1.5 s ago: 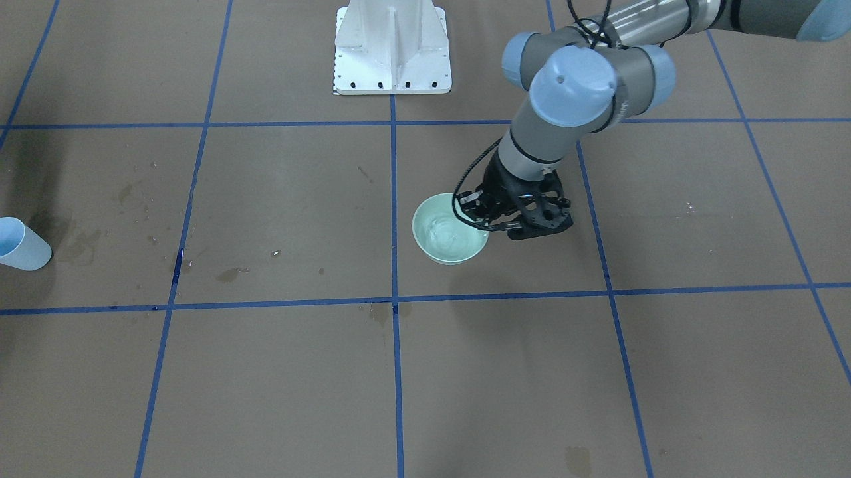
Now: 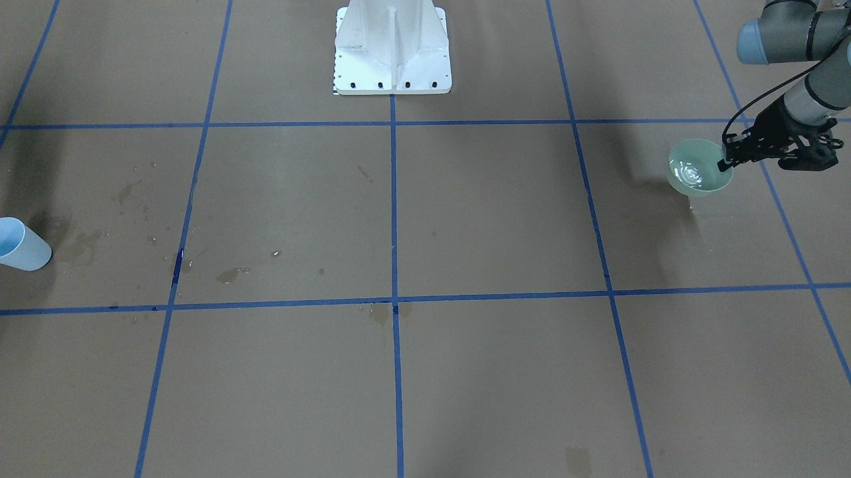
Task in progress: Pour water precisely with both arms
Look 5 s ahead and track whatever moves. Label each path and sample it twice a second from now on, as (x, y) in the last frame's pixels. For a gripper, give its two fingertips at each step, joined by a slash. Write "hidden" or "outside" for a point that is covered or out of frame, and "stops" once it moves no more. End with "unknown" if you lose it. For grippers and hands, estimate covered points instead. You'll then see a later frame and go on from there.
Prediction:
robot's left gripper: (719, 169)/(718, 169) (731, 163)/(730, 163) (738, 159)/(731, 159) (757, 156)/(728, 154) (776, 178)/(738, 174) outside/(800, 214) outside outside outside stops

